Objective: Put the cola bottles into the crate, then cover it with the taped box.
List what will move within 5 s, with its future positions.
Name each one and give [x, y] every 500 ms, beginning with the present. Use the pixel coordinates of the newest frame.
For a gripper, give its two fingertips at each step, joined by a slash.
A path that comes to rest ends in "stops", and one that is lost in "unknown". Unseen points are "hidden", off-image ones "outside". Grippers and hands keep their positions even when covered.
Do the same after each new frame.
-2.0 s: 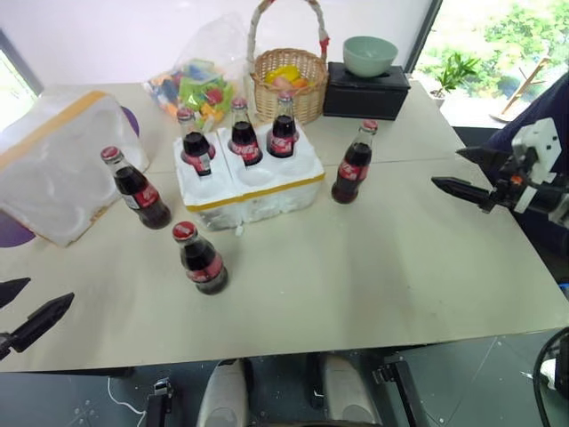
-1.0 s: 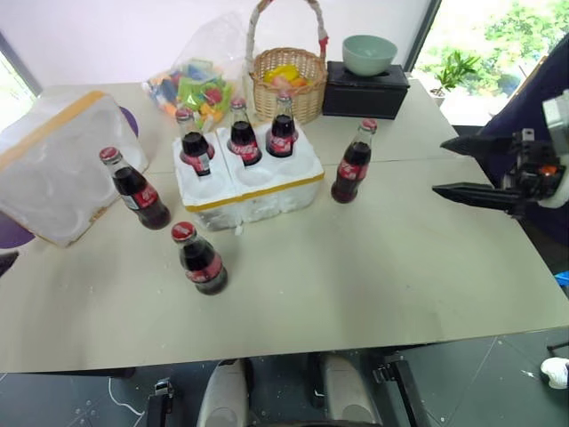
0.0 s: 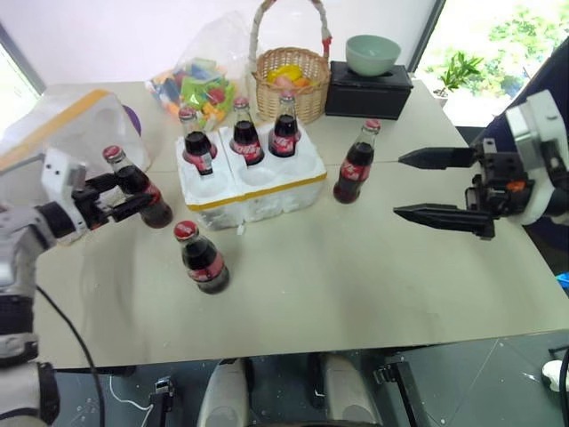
glass cola bottle: [141, 190] [132, 200] [153, 94] [212, 151] [209, 175] [209, 175] [209, 175] [205, 176] [202, 177] [199, 178] [196, 179]
glass cola bottle: [203, 260] [200, 261] [214, 253] [214, 253] [206, 256] [206, 256] [206, 256] [203, 258] [214, 226] [236, 174] [251, 135]
glass cola bottle: [357, 165] [354, 165] [368, 166] [366, 165] [359, 165] [359, 165] [361, 165] [355, 164] [353, 163] stops
white foam box with yellow tape: [67, 161] [62, 163] [87, 155] [85, 155] [72, 157] [72, 157] [72, 157] [65, 160] [62, 162] [58, 163] [55, 164]
left gripper: [127, 176]/[154, 197] [140, 193]/[164, 210] [174, 101]/[196, 116] [224, 161]/[238, 178] [177, 116]/[193, 141] [140, 183]/[149, 220] [127, 179]/[137, 216] [131, 173]/[141, 210] [139, 174]/[148, 212] [149, 178]/[156, 217] [156, 180]/[163, 220]
right gripper: [397, 159]/[393, 210] [397, 156]/[386, 203] [395, 159]/[379, 203] [393, 168]/[373, 206] [387, 169]/[371, 208] [330, 208]/[324, 254] [232, 238]/[224, 281] [208, 238]/[195, 280] [211, 216]/[200, 244] [231, 173]/[221, 192] [244, 141]/[236, 151]

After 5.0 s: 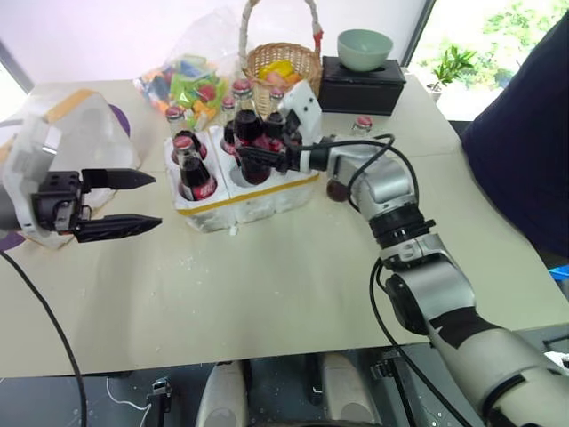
glass cola bottle: [251, 135] [242, 149] [244, 156] [250, 161] stops
glass cola bottle: [349, 163] [349, 163] [352, 163] [355, 163] hidden [352, 163] [355, 161] [355, 84] [296, 146] [296, 154] [296, 154]
left gripper: [156, 180]/[163, 220] [162, 174]/[169, 213] [168, 169]/[174, 208] [174, 164]/[181, 204] [193, 163]/[198, 205] [220, 163]/[223, 206] [210, 166]/[214, 210] [184, 166]/[194, 207] [184, 166]/[195, 207] [92, 167]/[114, 203] outside
right gripper: [244, 141]/[236, 151] [245, 146]/[230, 170] [257, 148]/[239, 175] [277, 148]/[257, 175] [325, 152]/[301, 176] [372, 164]/[341, 177] [354, 151]/[331, 163] [341, 79]/[316, 92] [289, 148]/[273, 160] [321, 132]/[295, 156] [372, 118]/[349, 150]

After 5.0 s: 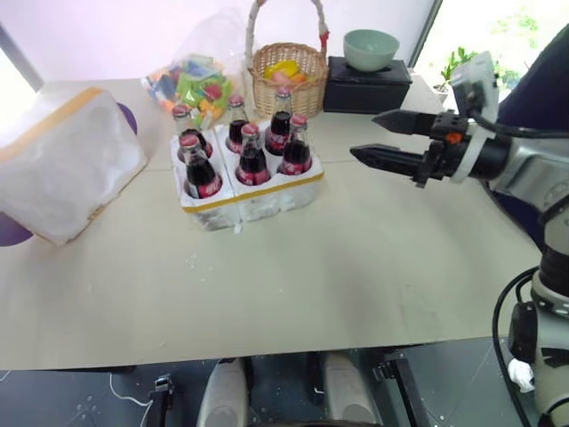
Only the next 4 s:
white foam box with yellow tape: [62, 160] [68, 155] [68, 152] [99, 86] [229, 25] [242, 63] [237, 116] [244, 130] [251, 140]
left gripper: outside [20, 203]/[32, 224] [24, 204]/[34, 213] [44, 138]/[52, 148] [123, 50]/[129, 61] [136, 79]/[140, 88] [142, 116]/[146, 123] [152, 131]/[155, 141] [164, 154]/[165, 173]
right gripper: [372, 118]/[349, 150] [384, 121]/[373, 171] [394, 120]/[376, 168] [398, 145]/[379, 188] [398, 150]/[376, 185] [399, 146]/[374, 178] [398, 151]/[371, 181] [398, 150]/[371, 177] [399, 157]/[373, 183]

